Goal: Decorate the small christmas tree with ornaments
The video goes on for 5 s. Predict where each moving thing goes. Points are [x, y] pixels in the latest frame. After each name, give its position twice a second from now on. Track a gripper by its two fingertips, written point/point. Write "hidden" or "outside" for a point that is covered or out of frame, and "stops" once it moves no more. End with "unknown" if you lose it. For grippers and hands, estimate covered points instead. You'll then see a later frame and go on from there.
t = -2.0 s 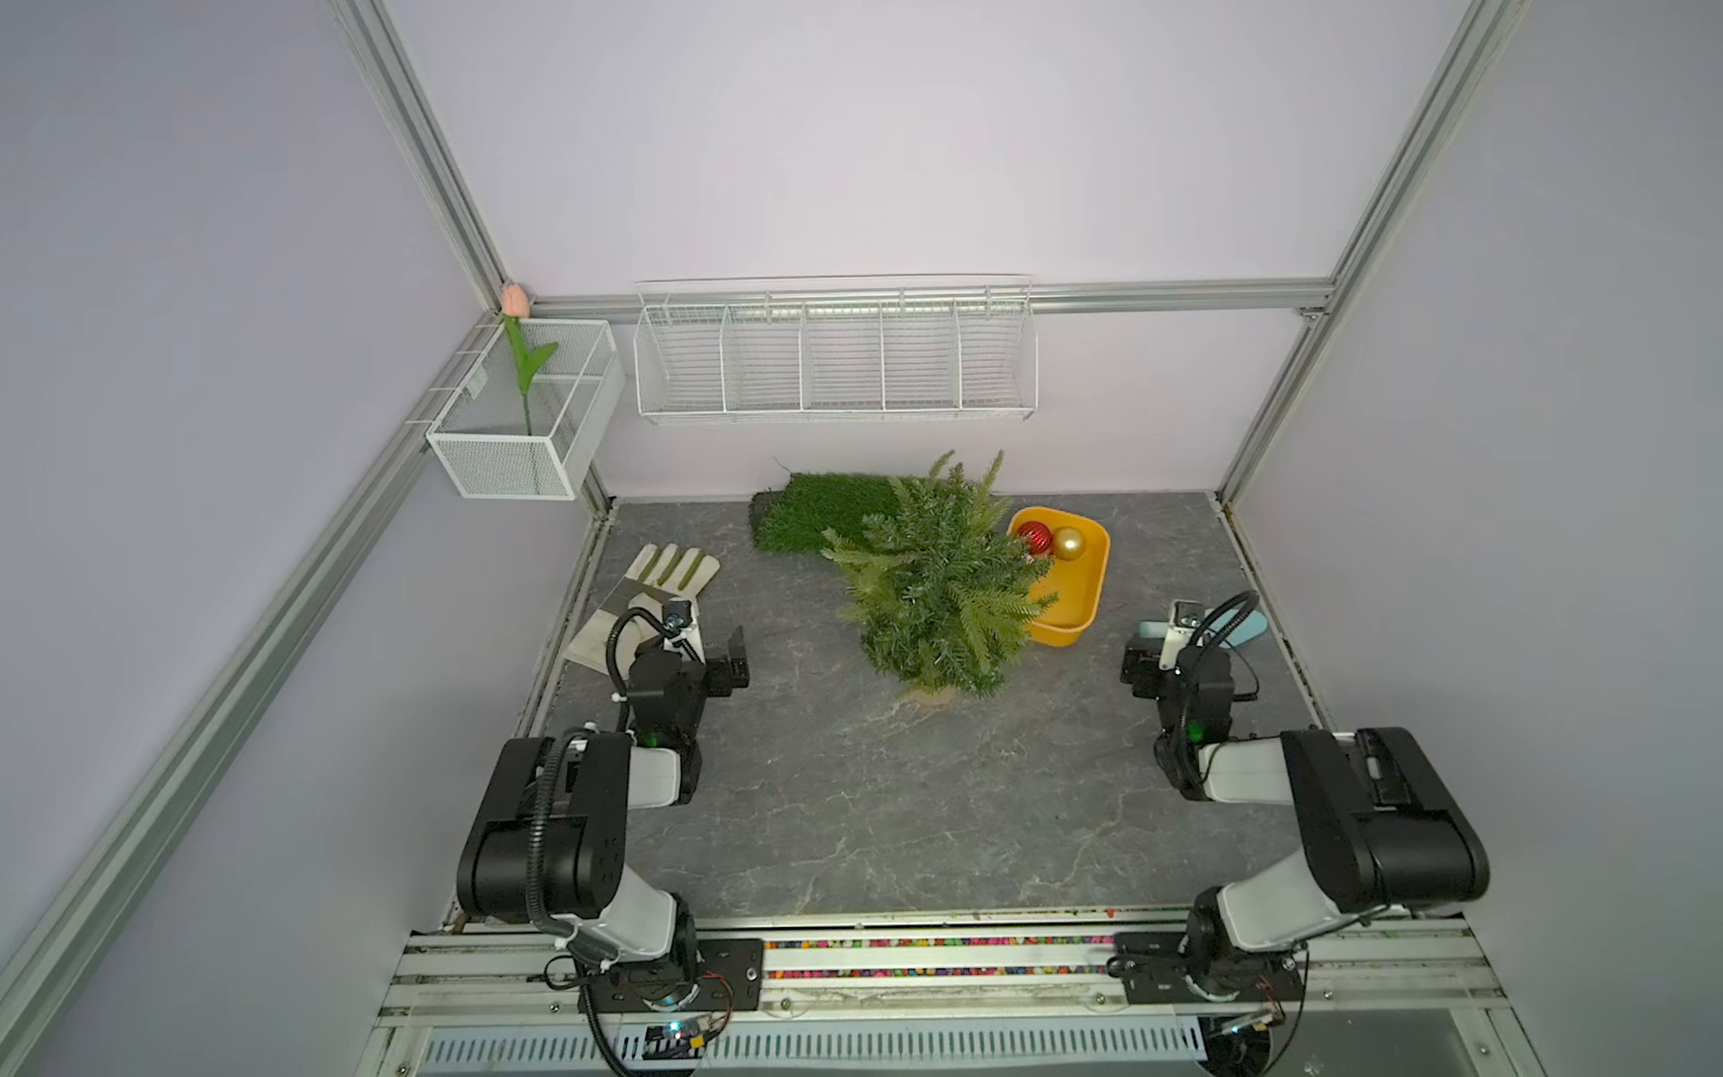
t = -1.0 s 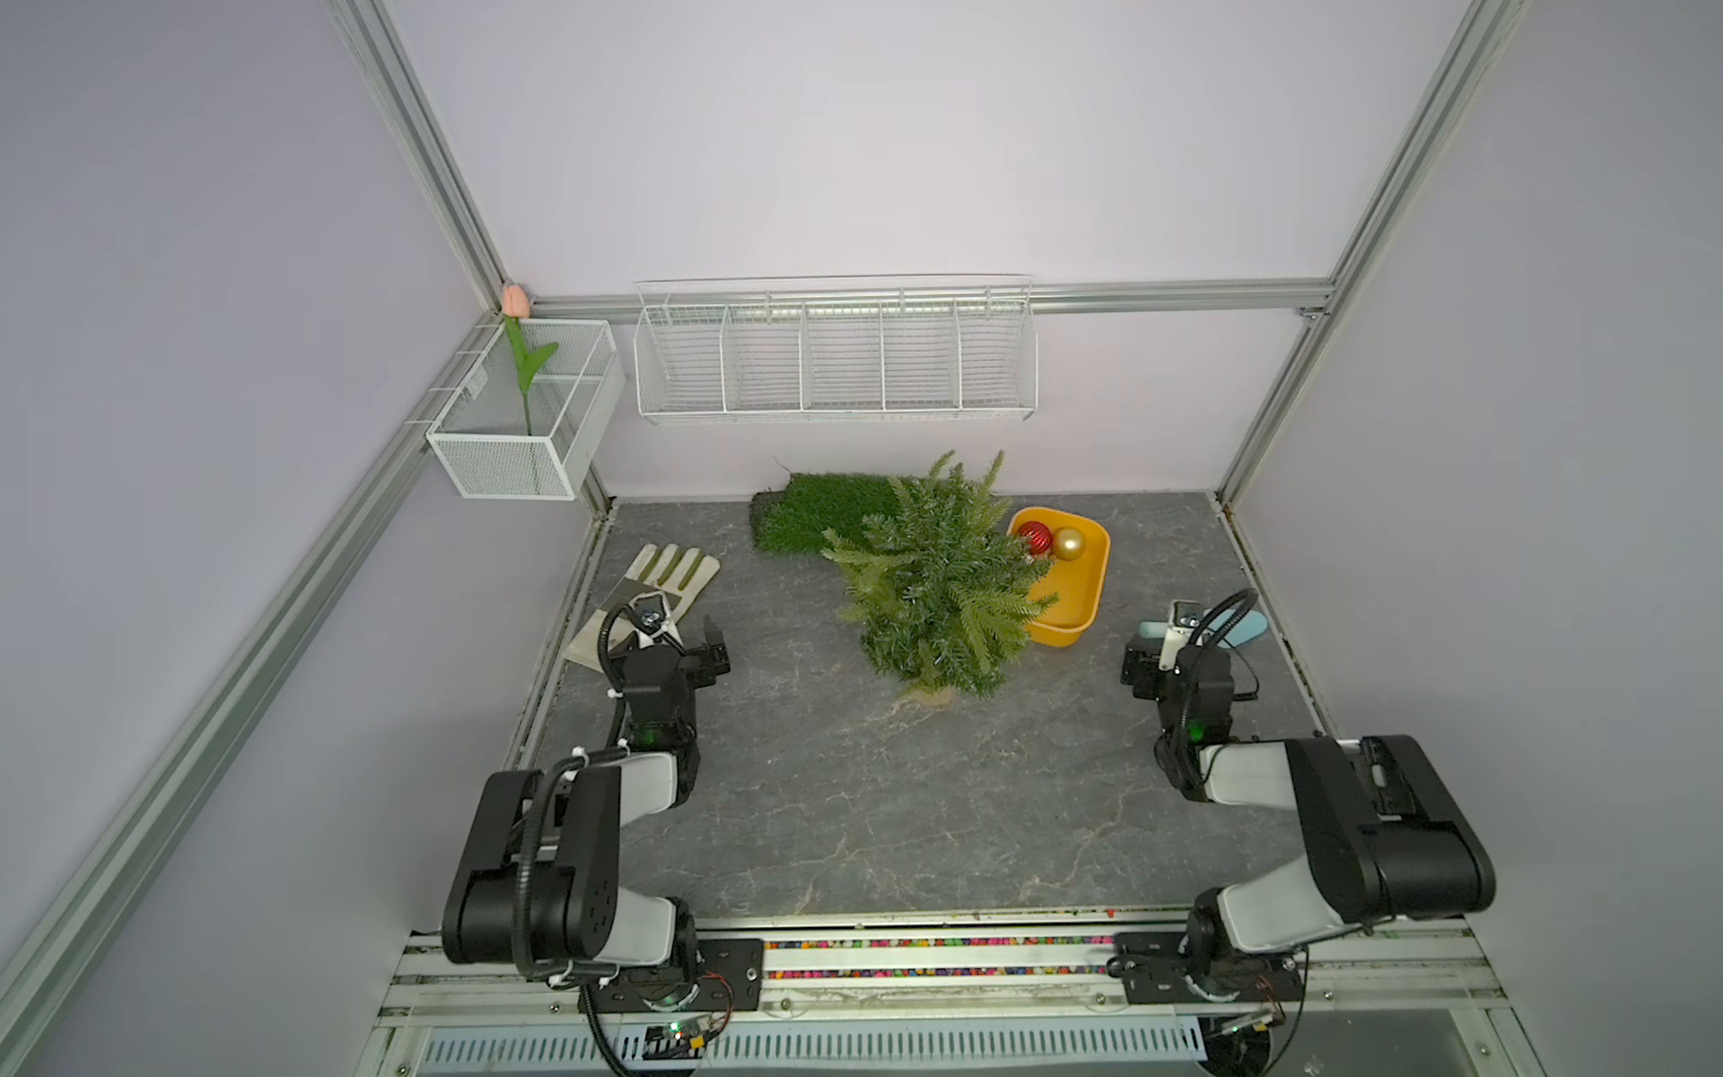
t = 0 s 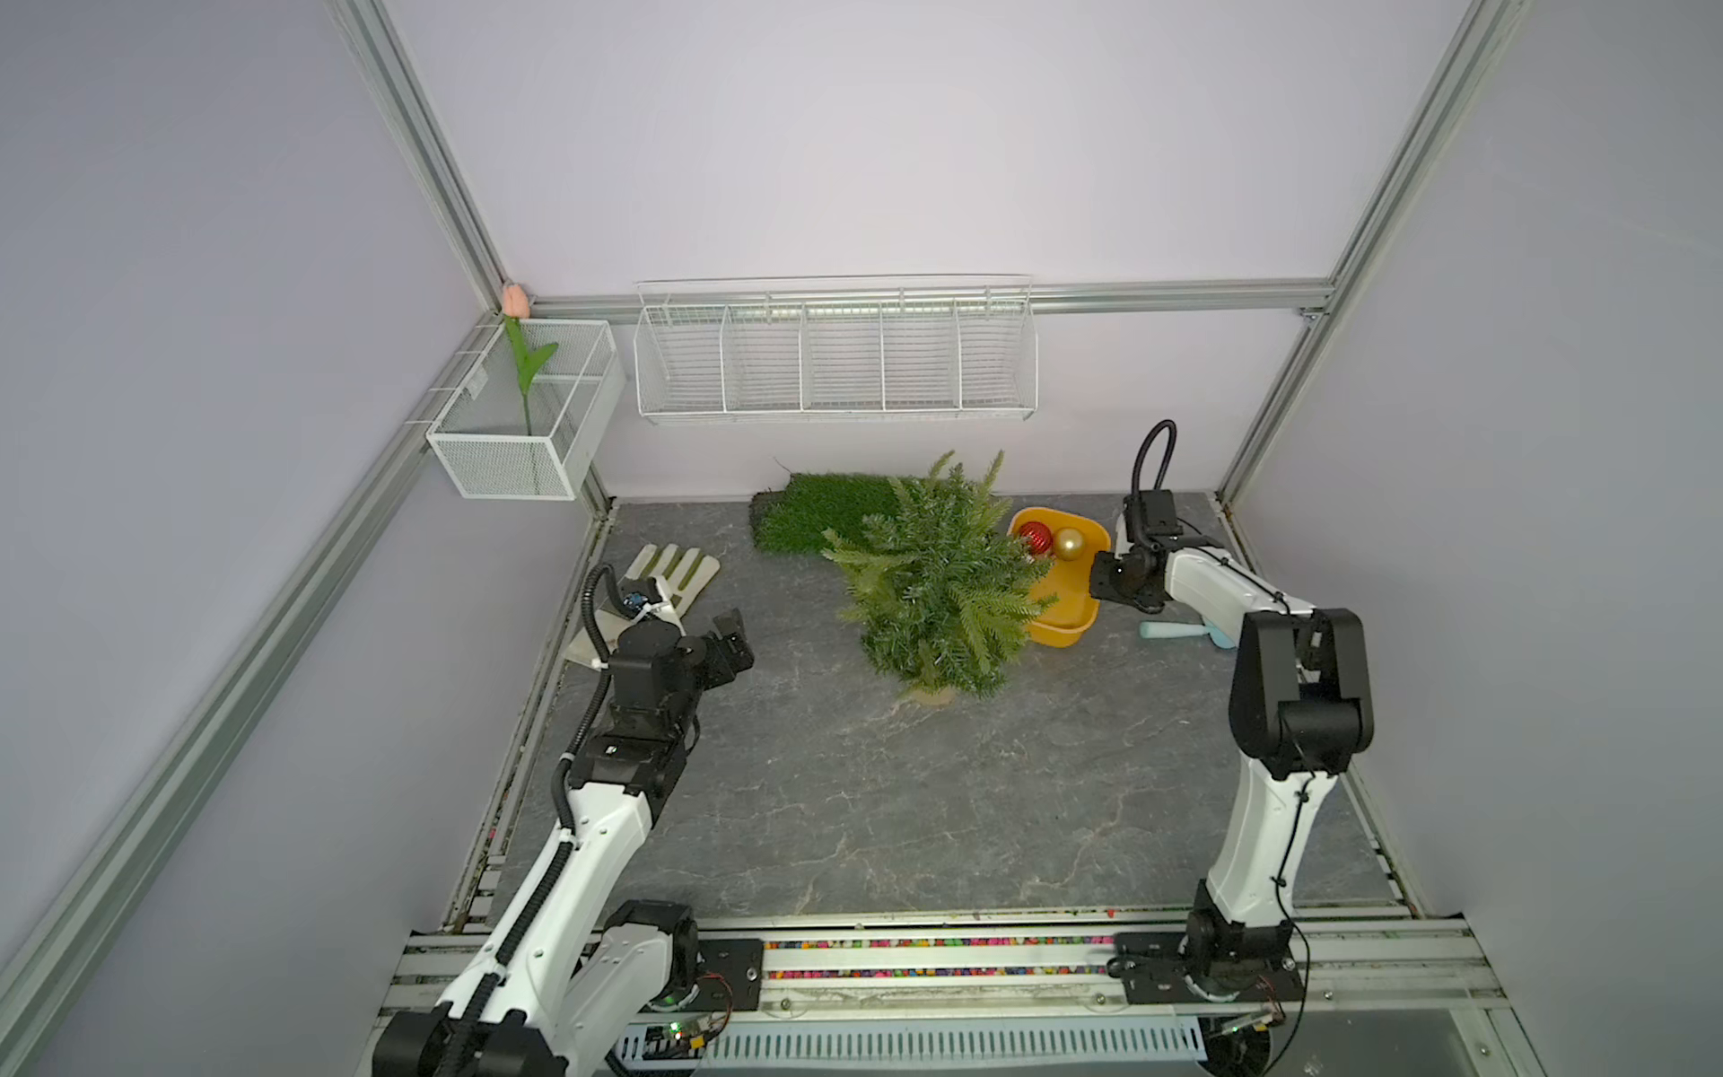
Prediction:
yellow plastic tray: [1055, 576] [1062, 622] [1063, 708] [1015, 783] [977, 778] stops
red ball ornament: [1034, 541] [1033, 582] [1022, 670] [972, 734] [937, 724] stops
matte gold ball ornament: [1069, 544] [1067, 581] [1060, 659] [1013, 724] [977, 719] [977, 719] [977, 719] [977, 719] [977, 719] hidden [977, 719]
shiny silver ball ornament: hidden hidden [1023, 703] [977, 777] [940, 765] [940, 765] [939, 765] [937, 767] hidden hidden [999, 703]
robot's left gripper: [672, 637]/[735, 615] [679, 634]/[742, 613] [681, 586]/[750, 576] [675, 585]/[748, 581] [676, 589]/[749, 585] [678, 590]/[750, 585] [676, 589]/[749, 584] [678, 592]/[750, 587] [679, 592]/[751, 587] [679, 591]/[751, 586] [715, 560]/[783, 573]
robot's right gripper: [1094, 583]/[1117, 589] [1117, 616]/[1120, 616] [1113, 712]/[1117, 712] [1075, 789]/[1079, 789] [1026, 775]/[1044, 775] [1003, 760]/[1057, 751] [948, 801]/[978, 752] [926, 800]/[939, 744] [925, 794]/[934, 752] [941, 765]/[958, 722] [981, 723]/[999, 682]

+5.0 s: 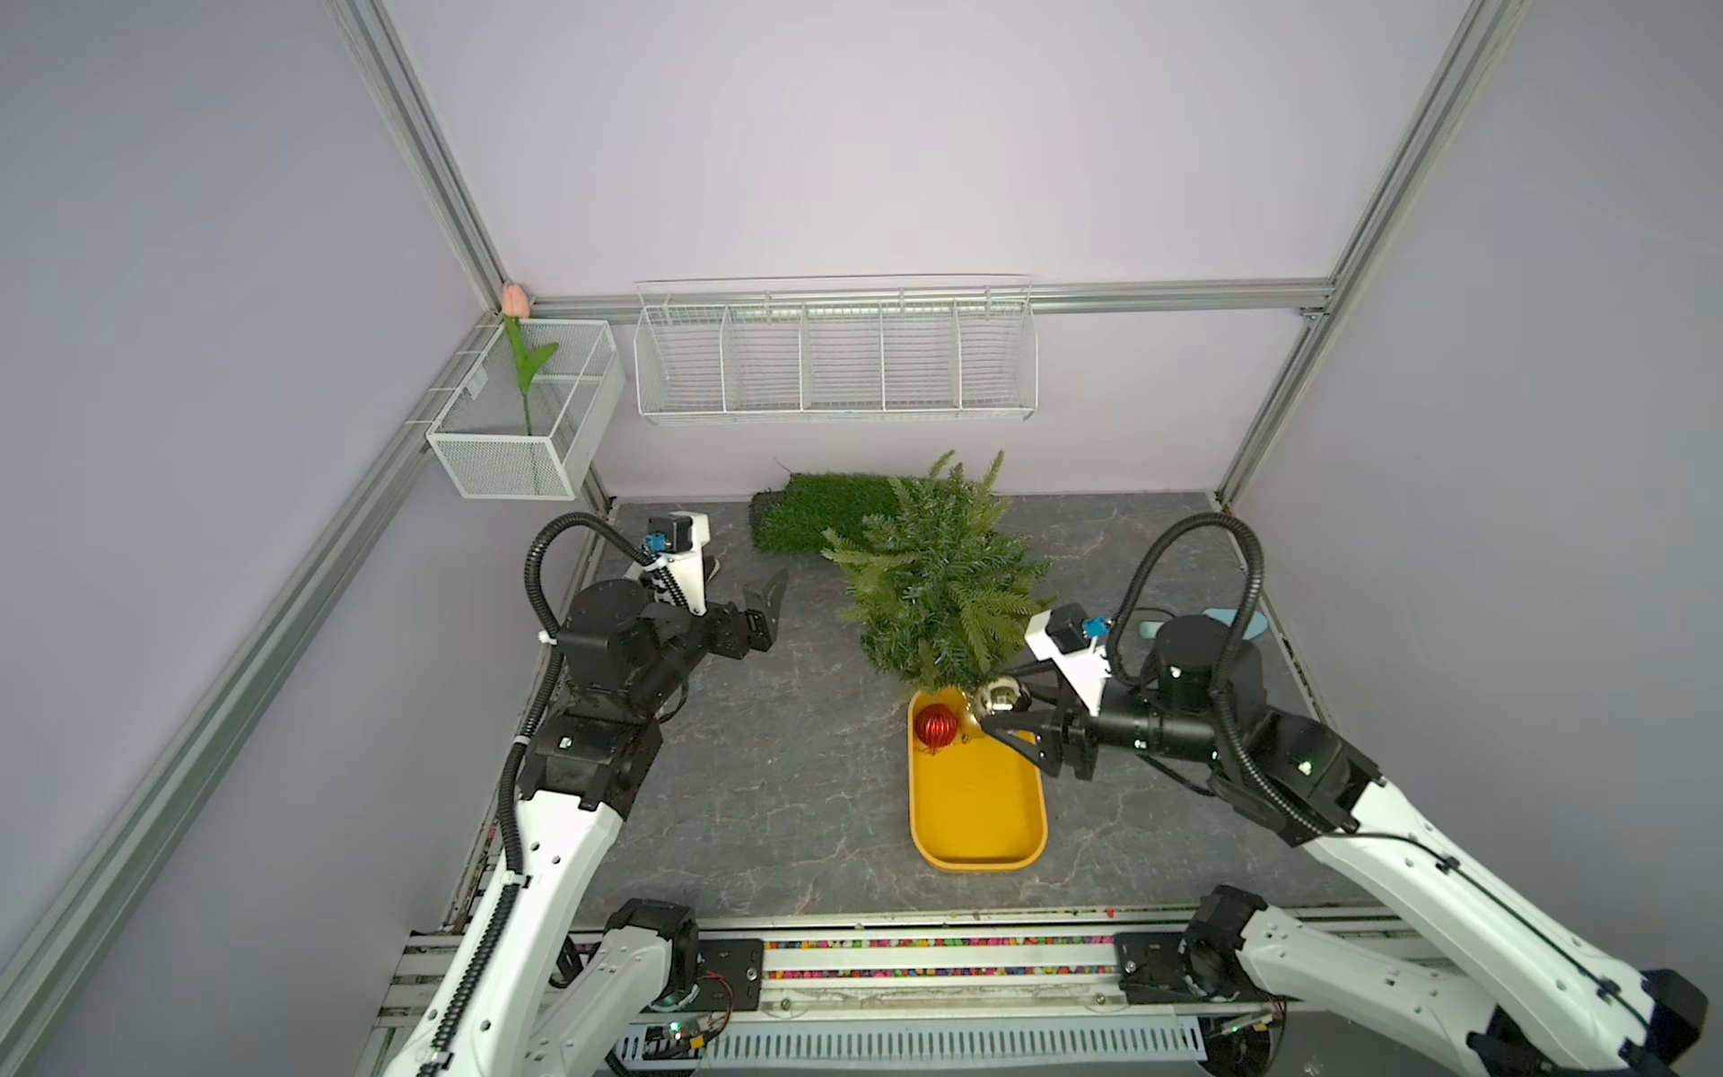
shiny silver ball ornament: [999, 703] [1023, 660] [1042, 679] [1044, 693] [1042, 696] [1044, 692] [1074, 644] [1080, 626] [1078, 634] [1084, 677] [1088, 695]
robot's left gripper: [715, 560]/[783, 573] [900, 586]/[934, 663] [982, 647]/[986, 704] [988, 677]/[988, 716] [991, 692]/[990, 711] [990, 696]/[990, 699] [978, 645]/[979, 649] [999, 584]/[1012, 623] [1027, 589]/[1037, 637] [1030, 661]/[1026, 706] [1041, 663]/[1035, 705]
robot's right gripper: [981, 723]/[999, 682] [1014, 685]/[1011, 646] [1038, 706]/[1021, 664] [1043, 719]/[1023, 677] [1041, 727]/[1023, 685] [1041, 719]/[1028, 676] [1064, 660]/[1066, 627] [1069, 628]/[1076, 600] [1067, 654]/[1062, 617] [1086, 714]/[1066, 665] [1087, 723]/[1065, 674]

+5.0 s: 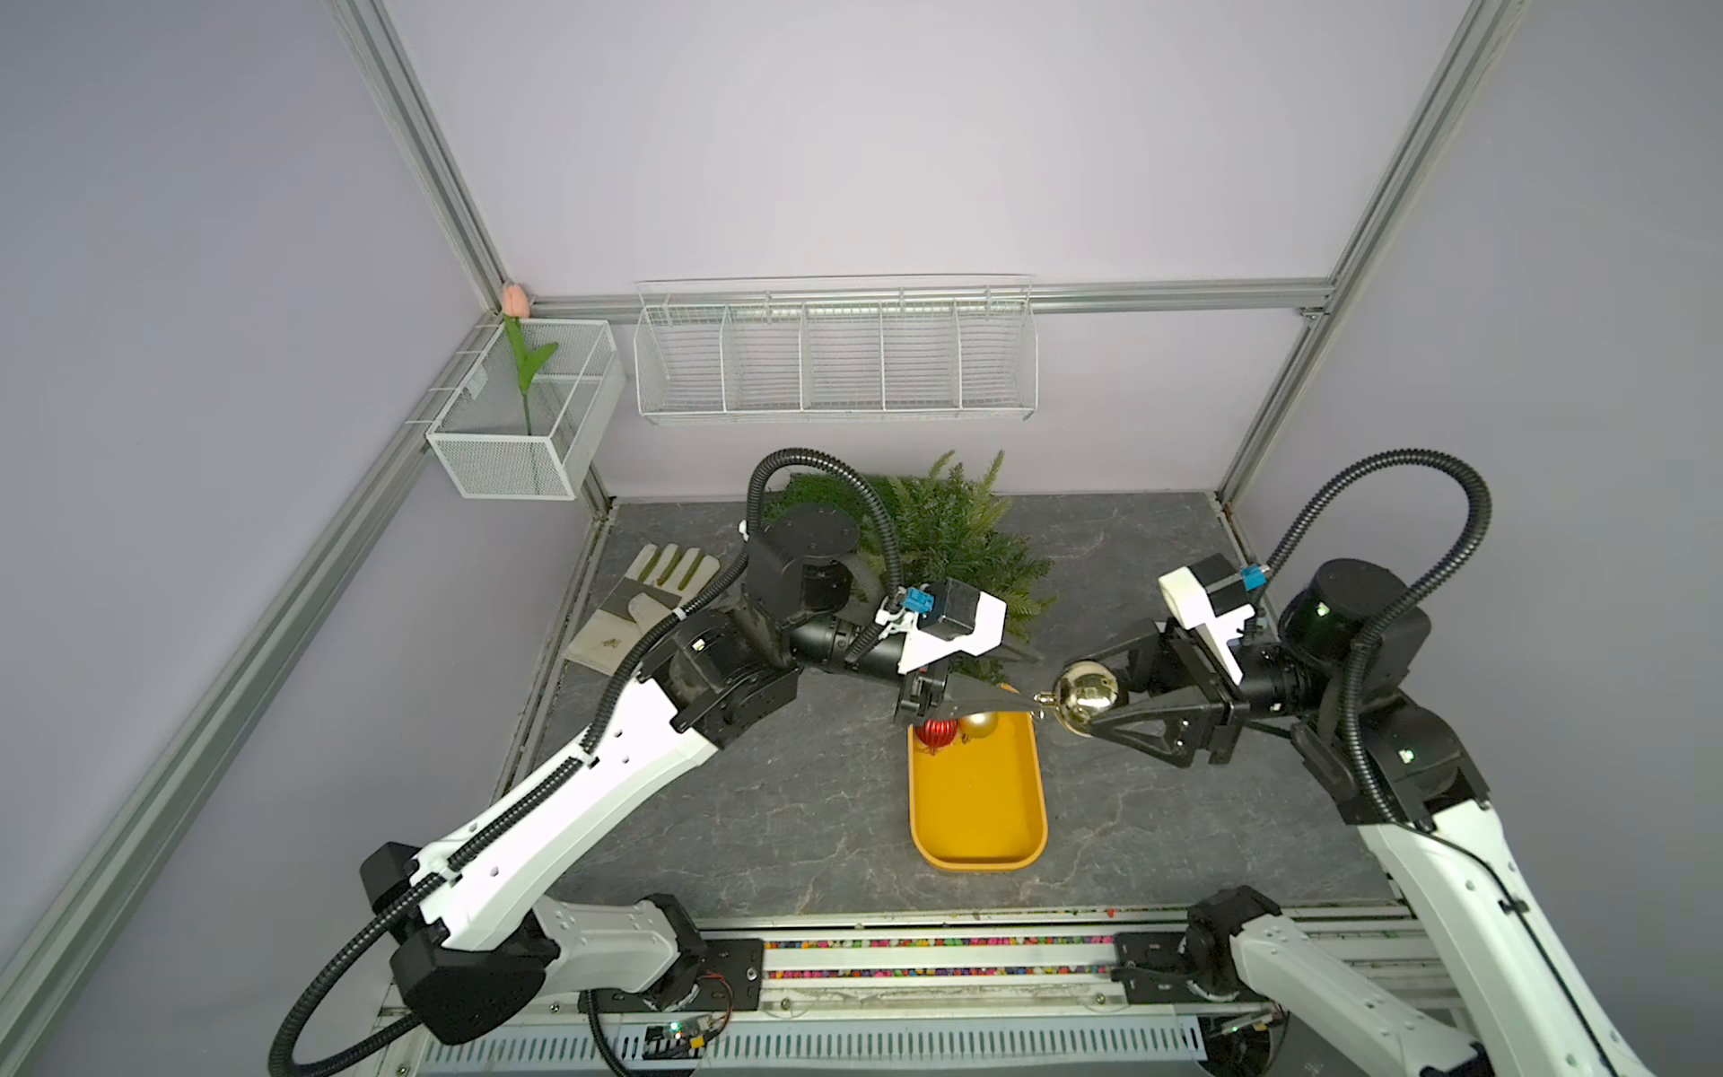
shiny silver ball ornament: [1088, 695] [1087, 691] [1083, 685] [1087, 655] [1094, 616] [1097, 597] [1093, 580] [1091, 601] [1105, 658] stops
robot's left gripper: [1041, 663]/[1035, 705] [1042, 686]/[1038, 707] [1039, 695]/[1039, 698] [1019, 647]/[1019, 650] [1018, 597]/[1019, 600] [1031, 574]/[1043, 615] [1020, 563]/[1036, 599] [1040, 580]/[1051, 621] [1052, 631]/[1052, 672] [1064, 649]/[1062, 680] [1060, 654]/[1060, 658]
robot's right gripper: [1087, 723]/[1065, 674] [1085, 719]/[1065, 671] [1082, 715]/[1066, 668] [1075, 675]/[1075, 635] [1076, 630]/[1087, 599] [1076, 631]/[1085, 597] [1075, 591]/[1083, 569] [1080, 612]/[1077, 585] [1098, 688]/[1089, 638] [1092, 687]/[1083, 641] [1090, 675]/[1089, 631]

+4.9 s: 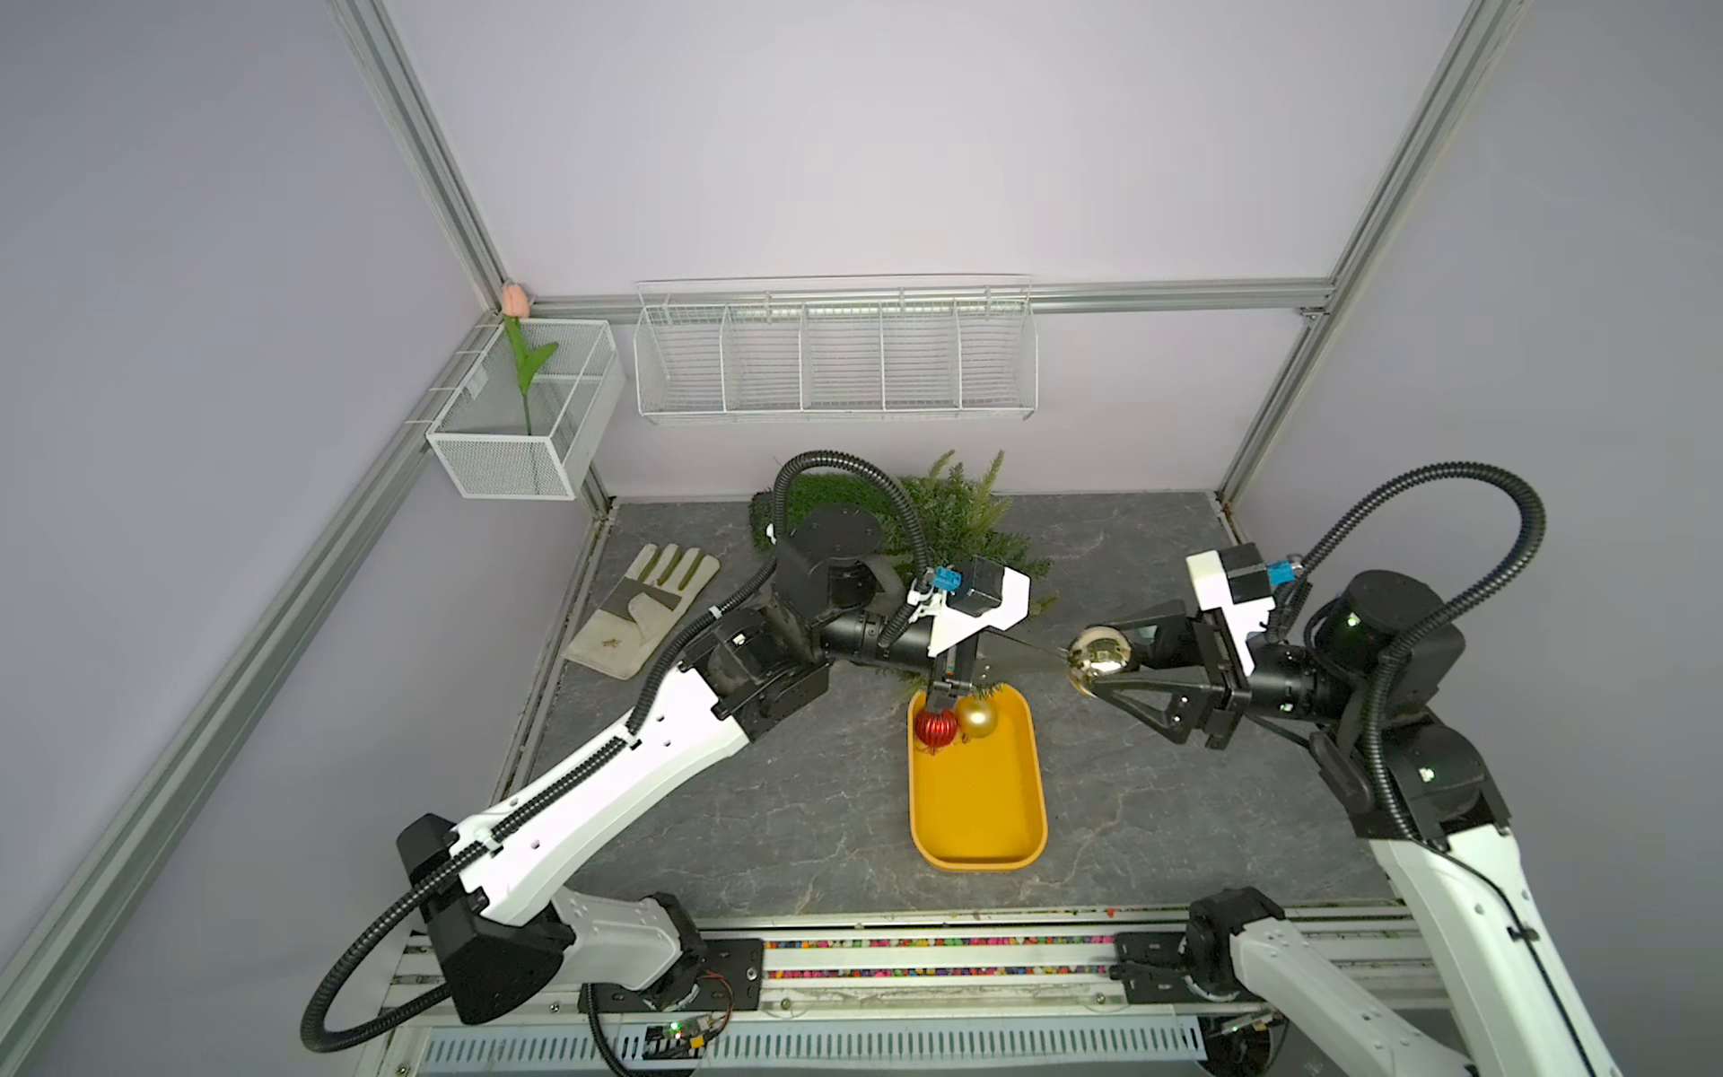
shiny silver ball ornament: [1101, 657] [1104, 628] [1106, 595] [1105, 563] [1095, 539] [1078, 523] [1077, 536] stops
robot's left gripper: [1063, 661]/[1062, 665] [1045, 614]/[1046, 617] [1039, 571]/[1040, 574] [1055, 530]/[1056, 532] [1045, 523]/[1046, 525] stops
robot's right gripper: [1090, 681]/[1085, 636] [1089, 645]/[1098, 607] [1085, 606]/[1106, 579] [1077, 571]/[1100, 554] [1082, 535]/[1096, 533] [1069, 517]/[1073, 522] [1068, 528]/[1073, 537] stops

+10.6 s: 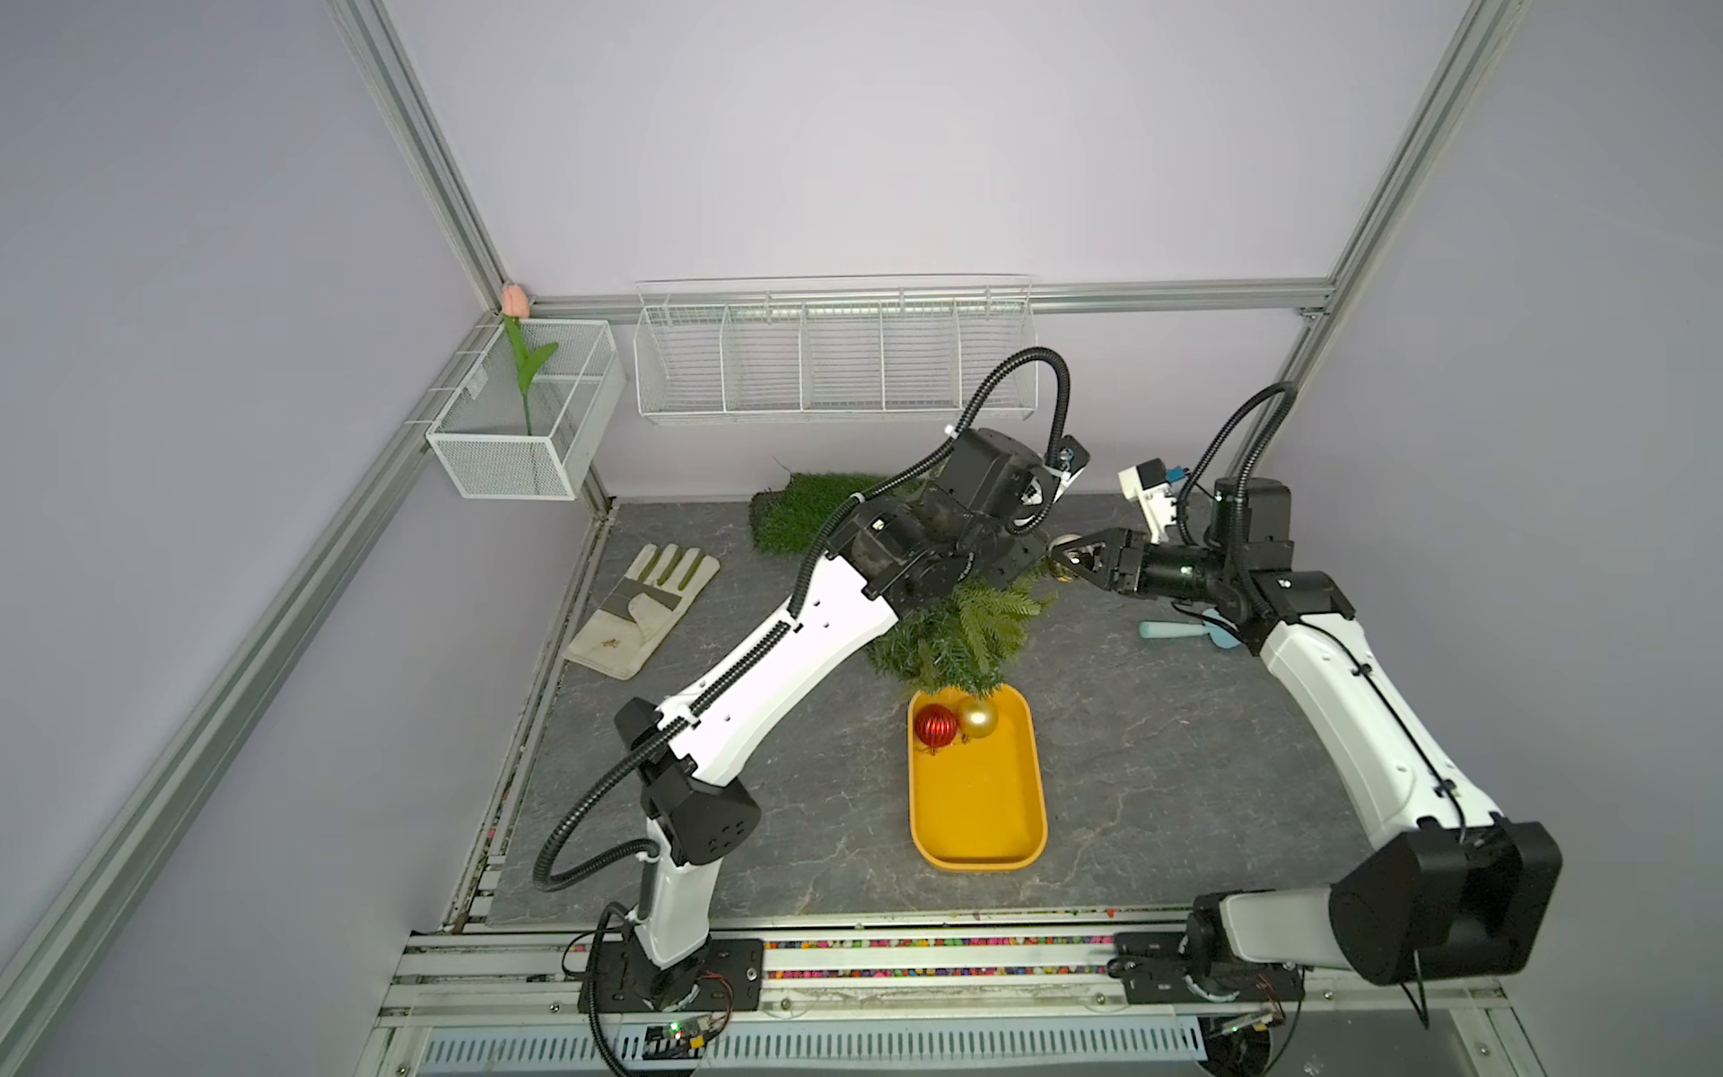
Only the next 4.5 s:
yellow plastic tray: [977, 778] [977, 778] [977, 778] [978, 778] [984, 778] [1004, 777] [1018, 770] [1001, 772] stops
red ball ornament: [937, 724] [937, 724] [937, 724] [937, 724] [941, 726] [963, 752] [1002, 837] [980, 836] [966, 835] [964, 839]
matte gold ball ornament: [977, 719] [977, 719] [977, 719] [977, 719] [981, 718] [1002, 732] [1044, 824] [1024, 831] [1012, 835] hidden
shiny silver ball ornament: [1069, 560] [1051, 589] stops
robot's left gripper: [1012, 504]/[1036, 532] [984, 492]/[1017, 525] [860, 552]/[904, 575] [806, 600]/[852, 618] [795, 604]/[842, 621] [794, 603]/[842, 620] [803, 600]/[850, 617] [805, 600]/[852, 618] [774, 594]/[825, 611] [749, 611]/[801, 627]
robot's right gripper: [1053, 552]/[1070, 559] [1081, 558]/[1119, 565] [1054, 690]/[1092, 686] [1024, 770]/[1049, 772] [1028, 764]/[1036, 764] [1058, 757]/[1061, 756] [1067, 757]/[1071, 757] [1029, 757]/[1065, 760] [984, 788]/[1016, 743] [985, 860]/[976, 797]

